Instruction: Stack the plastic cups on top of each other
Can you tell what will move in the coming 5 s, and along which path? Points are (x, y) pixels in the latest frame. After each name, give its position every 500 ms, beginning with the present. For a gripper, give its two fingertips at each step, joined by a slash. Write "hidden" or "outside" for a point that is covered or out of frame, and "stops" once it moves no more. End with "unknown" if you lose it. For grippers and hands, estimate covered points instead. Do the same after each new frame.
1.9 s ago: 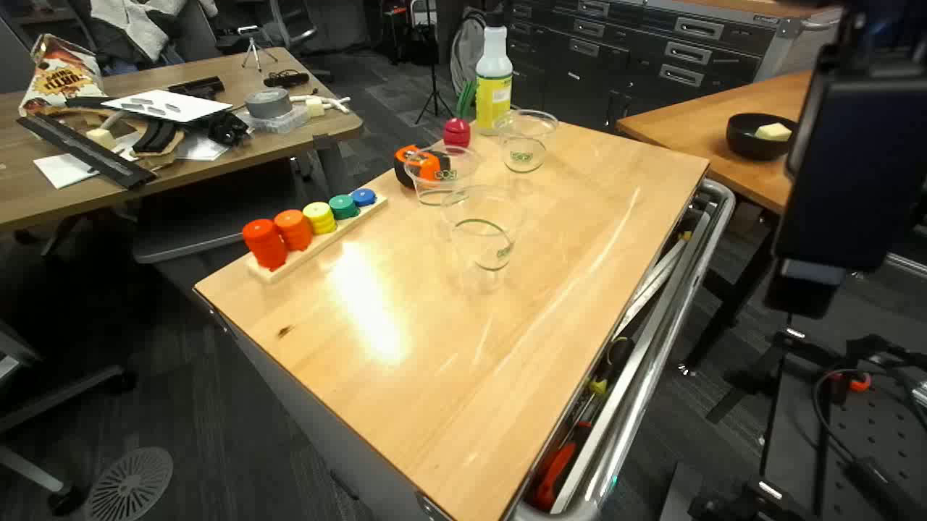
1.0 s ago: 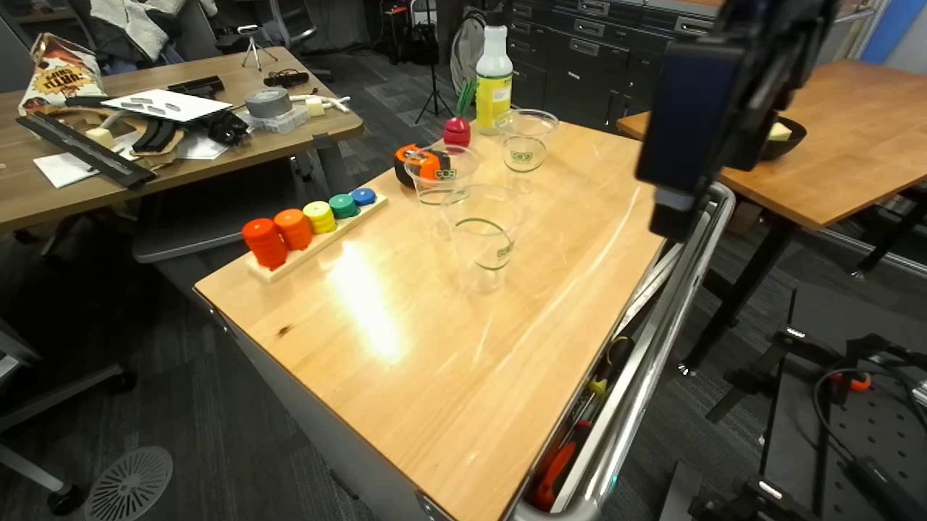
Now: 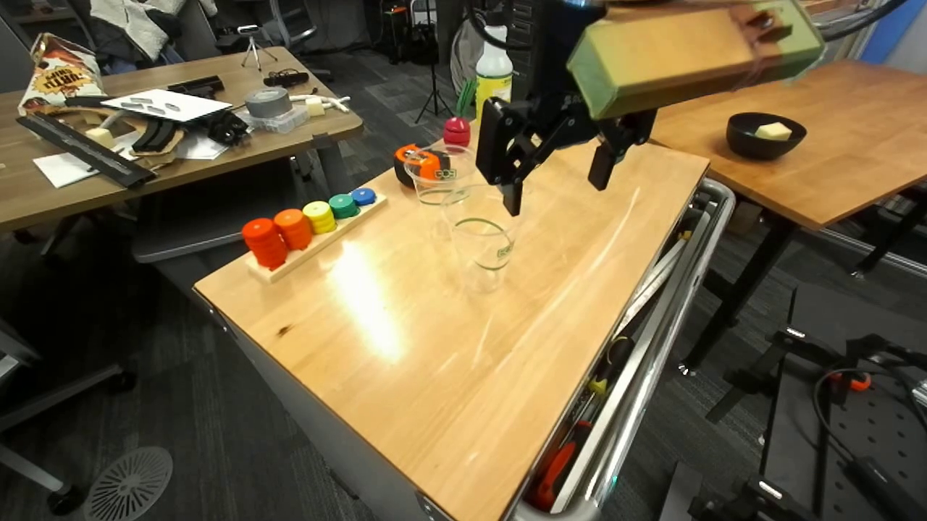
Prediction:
clear plastic cup: (484, 236) (481, 236) (479, 236) (487, 228) (487, 155) (464, 81) (441, 111) (429, 154) (437, 179) stops
gripper: (590, 188)/(513, 212) (559, 208)/(500, 228) (528, 219)/(512, 223) (511, 204)/(506, 205) (526, 133)/(519, 133) (505, 24)/(499, 23) (471, 82)/(466, 81) (457, 128)/(446, 126) (476, 114)/(422, 113) (519, 103)/(445, 113) (520, 130)/(451, 139)

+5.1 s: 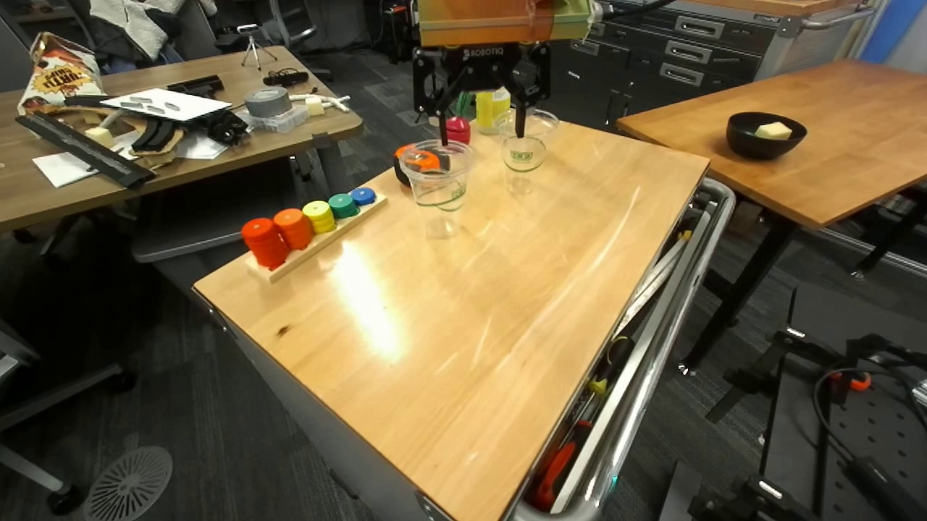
clear plastic cup: (439, 185) (437, 186) (430, 192) (442, 142) hidden hidden (557, 30) (537, 61) (530, 93) (530, 142) (531, 142)
clear plastic cup: (440, 190) (439, 191) (432, 197) (445, 148) hidden hidden (557, 35) (537, 67) (530, 99) (529, 146) (530, 146)
gripper: (515, 137)/(447, 144) (494, 178)/(445, 182) (467, 205)/(456, 205) (477, 151)/(475, 151) outside outside (583, 49)/(581, 48) (559, 85)/(558, 84) (547, 96)/(545, 95) (557, 97)/(525, 86) (590, 78)/(528, 64)

